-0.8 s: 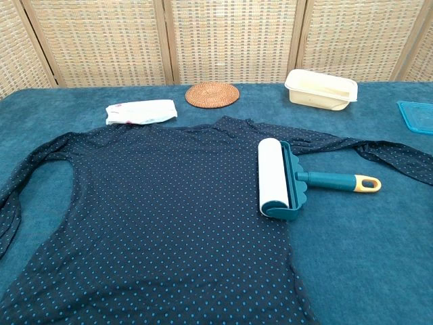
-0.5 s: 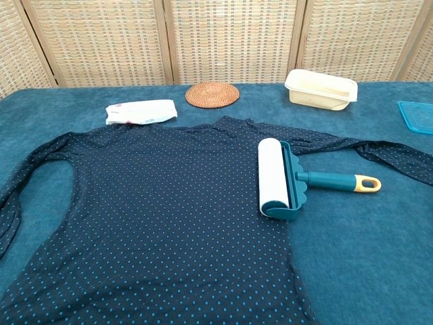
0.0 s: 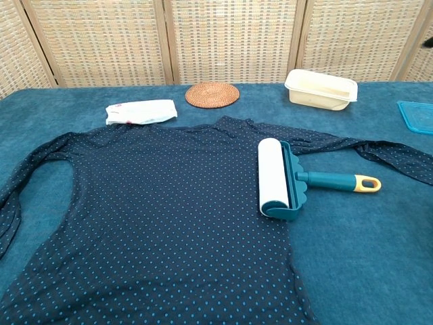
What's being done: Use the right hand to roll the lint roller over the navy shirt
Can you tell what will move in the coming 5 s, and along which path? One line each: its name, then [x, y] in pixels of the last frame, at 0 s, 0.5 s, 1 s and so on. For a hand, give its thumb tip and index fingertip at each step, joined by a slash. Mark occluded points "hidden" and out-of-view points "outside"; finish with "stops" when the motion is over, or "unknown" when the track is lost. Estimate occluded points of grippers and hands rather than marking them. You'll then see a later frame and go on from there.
teal lint roller: [298, 180] [298, 180] [298, 180] [298, 180] [298, 181] [297, 176] [280, 141] [248, 126] [212, 149] [240, 160] [295, 151]
right robot hand: [432, 76]/[423, 45] [338, 137]/[309, 100] [334, 188]/[315, 162] [332, 183]/[322, 165] [325, 192]/[315, 171] [323, 187]/[315, 169] [309, 145]/[299, 128] [279, 120]/[268, 106] [244, 138]/[231, 125] [271, 151]/[258, 136] [324, 141]/[309, 127]

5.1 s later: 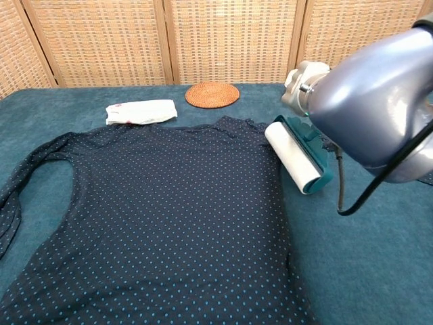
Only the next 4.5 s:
teal lint roller: [310, 147] [265, 163] [215, 188] [216, 186] [254, 172] [230, 185] [204, 198] [258, 177] [280, 172] [281, 173]
right robot hand: [338, 135]/[323, 122] [292, 148]/[277, 135] [242, 165]/[227, 152] [243, 162]/[228, 148] [283, 149]/[268, 136] [258, 162]/[242, 149] [231, 174]/[216, 161] [288, 157]/[272, 144] [318, 150]/[270, 121] [348, 117]/[299, 60]

